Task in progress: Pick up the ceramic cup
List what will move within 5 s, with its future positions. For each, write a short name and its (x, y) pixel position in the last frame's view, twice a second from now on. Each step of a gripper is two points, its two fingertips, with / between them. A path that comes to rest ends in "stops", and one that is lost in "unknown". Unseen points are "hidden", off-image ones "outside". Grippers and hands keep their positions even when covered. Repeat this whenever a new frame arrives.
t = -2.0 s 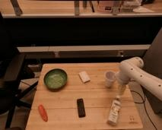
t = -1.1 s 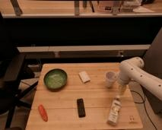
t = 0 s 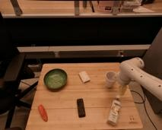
robot's right gripper: (121, 93)/(114, 77) (121, 93)/(114, 77) (122, 93)/(114, 78) (122, 93)/(114, 78) (123, 92)/(114, 78) (123, 92)/(114, 77) (123, 93)/(115, 78) stops

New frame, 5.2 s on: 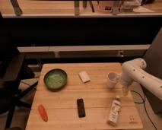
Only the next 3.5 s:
white cup: (112, 80) (113, 80) (113, 80) (115, 81) (117, 82) (117, 81) (118, 80) (118, 80)
robot's right gripper: (124, 93)/(115, 78) (125, 93)/(115, 79) (125, 92)/(115, 79) (123, 89)/(118, 82) (121, 84)/(121, 83) (122, 82)/(121, 81) (123, 81)/(122, 80) (124, 82)/(122, 79)

